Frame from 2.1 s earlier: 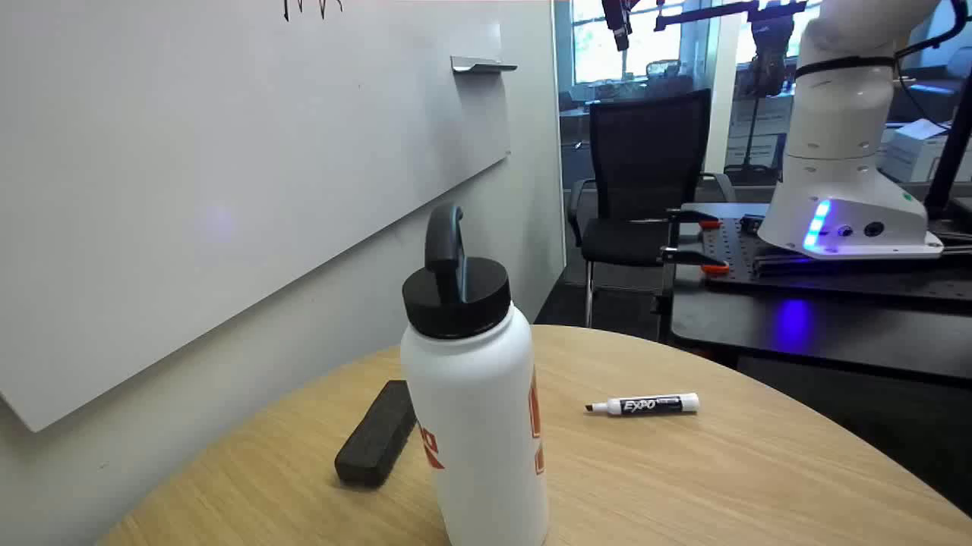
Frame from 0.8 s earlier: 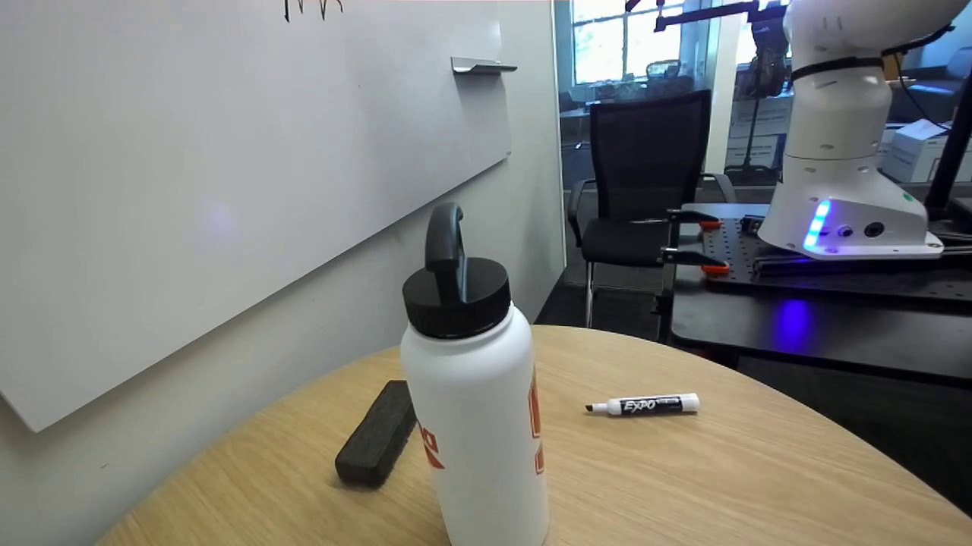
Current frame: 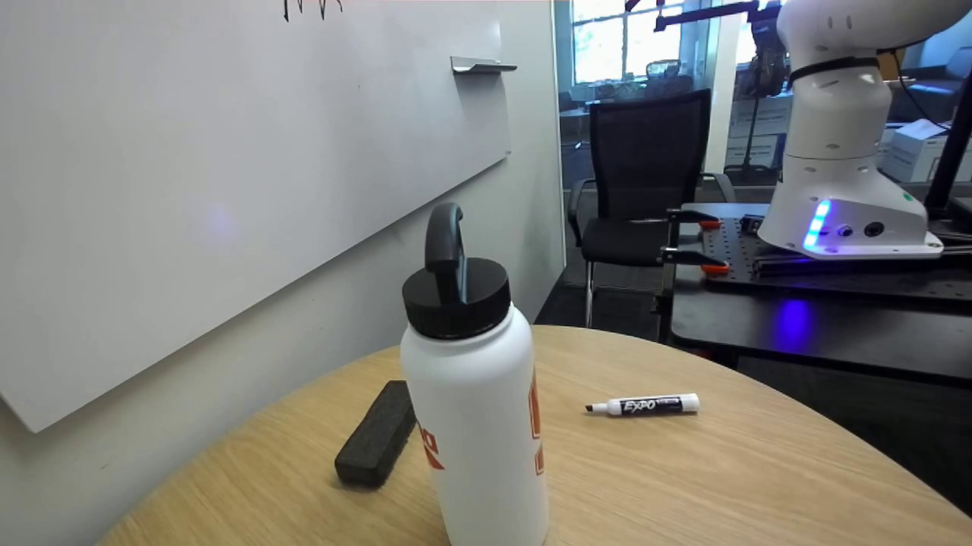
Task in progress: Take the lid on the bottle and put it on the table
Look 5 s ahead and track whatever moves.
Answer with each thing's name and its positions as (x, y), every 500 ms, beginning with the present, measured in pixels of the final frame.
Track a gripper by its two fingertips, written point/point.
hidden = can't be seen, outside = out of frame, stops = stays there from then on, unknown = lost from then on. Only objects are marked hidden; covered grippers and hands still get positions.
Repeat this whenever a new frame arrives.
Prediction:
gripper: outside outside outside outside outside (547, 8)/(697, 27) (480, 98)/(633, 111) (415, 139)/(586, 145) (360, 186)/(517, 191) (364, 205)/(510, 206) (401, 233)/(486, 232)

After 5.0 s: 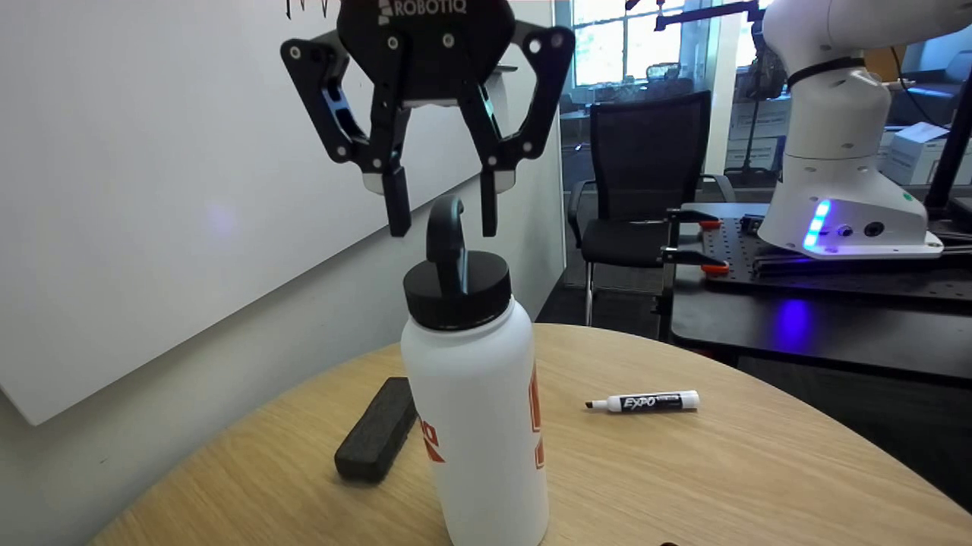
black bottle lid with loop handle: (456, 270) (457, 268) (457, 261) (457, 218) (457, 143) (491, 174) (507, 209) (504, 241) (518, 289) (541, 316) (548, 331)
gripper: (401, 233)/(486, 232) (434, 248)/(465, 247) (434, 244)/(465, 244) (441, 215)/(473, 215) (436, 117)/(465, 119) (478, 161)/(498, 163) (497, 186)/(515, 188) (489, 229)/(504, 232) (507, 280)/(521, 283) (529, 304)/(542, 308) (541, 320)/(559, 325)

